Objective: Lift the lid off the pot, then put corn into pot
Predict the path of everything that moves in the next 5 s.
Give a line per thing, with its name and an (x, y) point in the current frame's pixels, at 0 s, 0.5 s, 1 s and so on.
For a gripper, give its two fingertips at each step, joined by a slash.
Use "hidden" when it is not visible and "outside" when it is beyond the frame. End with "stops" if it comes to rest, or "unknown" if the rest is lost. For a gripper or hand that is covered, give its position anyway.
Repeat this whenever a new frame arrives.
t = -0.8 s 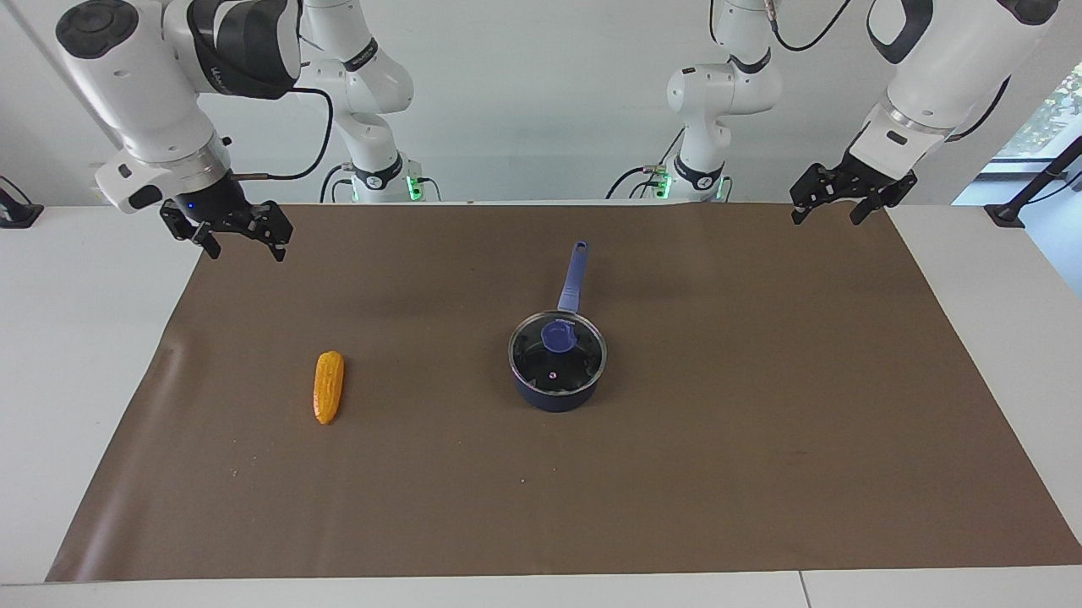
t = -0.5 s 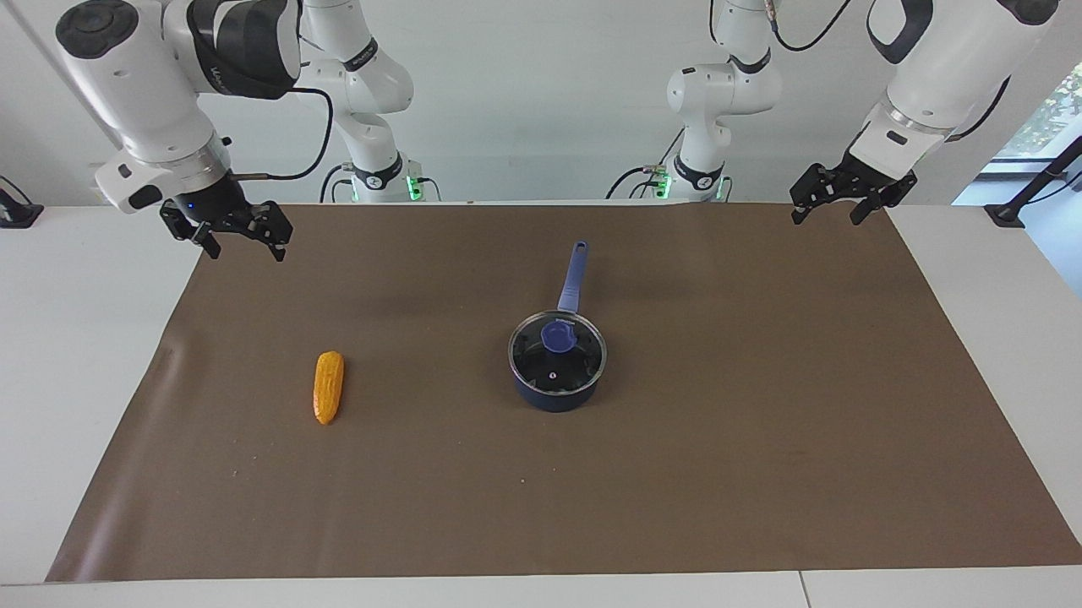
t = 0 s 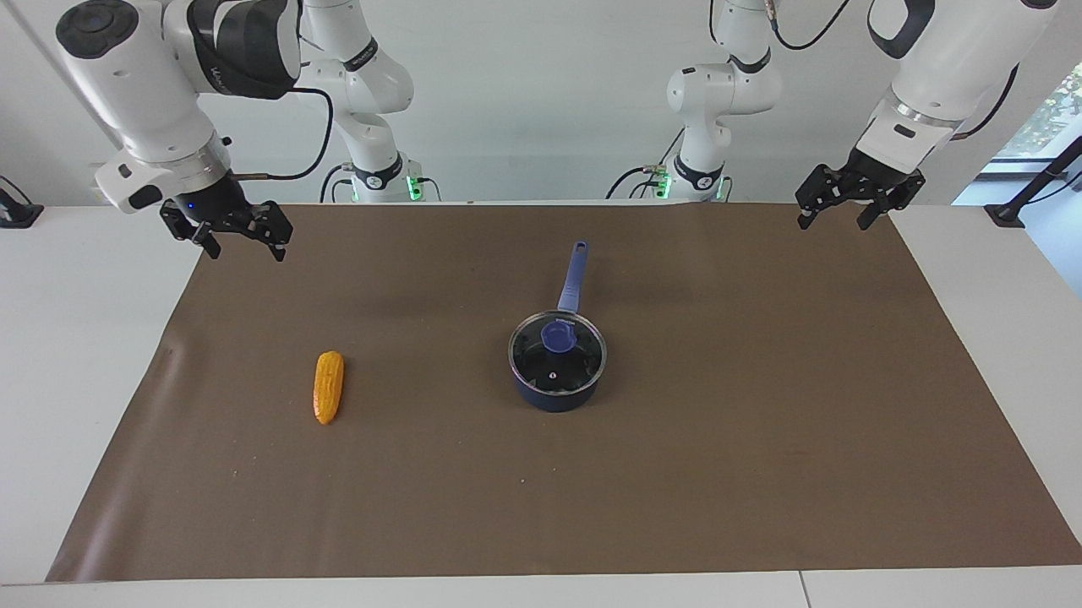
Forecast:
glass lid with blue knob: (556, 351) (556, 351) (556, 351) (556, 351) (556, 351) (556, 351) (556, 351) (556, 351) (556, 351) (566, 343) (609, 337)
yellow corn cob: (328, 387) (328, 387) (328, 387) (328, 387) (328, 387) (328, 387) (328, 387) (328, 387) (329, 387) (337, 383) (359, 372)
robot's left gripper: (808, 223)/(864, 223) (809, 226)/(865, 225) (683, 271)/(737, 272) (569, 329)/(620, 324) (540, 339)/(590, 335) (531, 338)/(582, 334) (533, 343)/(583, 337) (532, 343)/(578, 337) (540, 344)/(572, 340) (545, 338)/(577, 333) (637, 329)/(669, 319)
robot's right gripper: (217, 254)/(277, 256) (217, 254)/(277, 256) (217, 254)/(277, 256) (217, 254)/(277, 256) (217, 254)/(277, 256) (232, 277)/(292, 271) (272, 364)/(324, 357) (295, 382)/(341, 377) (307, 390)/(349, 385) (325, 390)/(345, 387) (369, 366)/(391, 363)

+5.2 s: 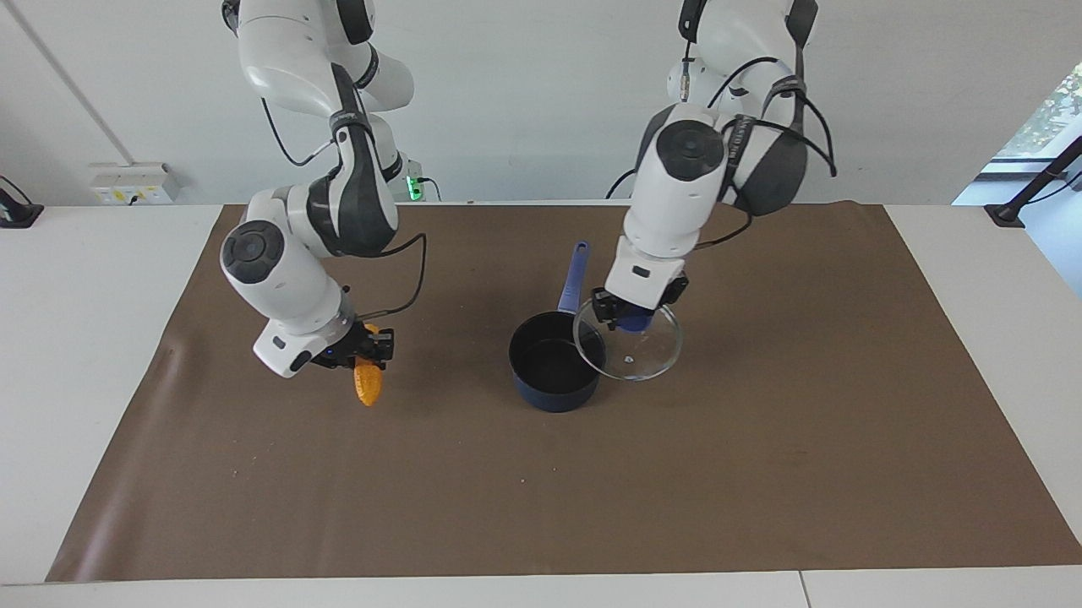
glass lid with blue knob: (627, 336) (769, 348) (843, 340) (839, 335) (831, 340) (822, 341) stops
yellow corn cob: (369, 367) (502, 355) (558, 359) stops
robot's left gripper: (693, 340)/(723, 327) (842, 350)/(862, 331) (839, 340)/(847, 316) (851, 343)/(845, 318) (840, 346)/(829, 322) (832, 349)/(821, 325) (837, 354)/(820, 316) (868, 339)/(872, 301) (828, 302)/(875, 289) (804, 237)/(859, 236) (794, 235)/(849, 235)
robot's right gripper: (423, 357)/(446, 354) (542, 339)/(563, 338) (543, 364)/(563, 363) (547, 371)/(567, 370) (533, 360)/(579, 358) (440, 350)/(497, 350) (283, 295)/(347, 296) (254, 279)/(315, 277) (226, 276)/(285, 277) (217, 264)/(277, 265) (224, 271)/(282, 271)

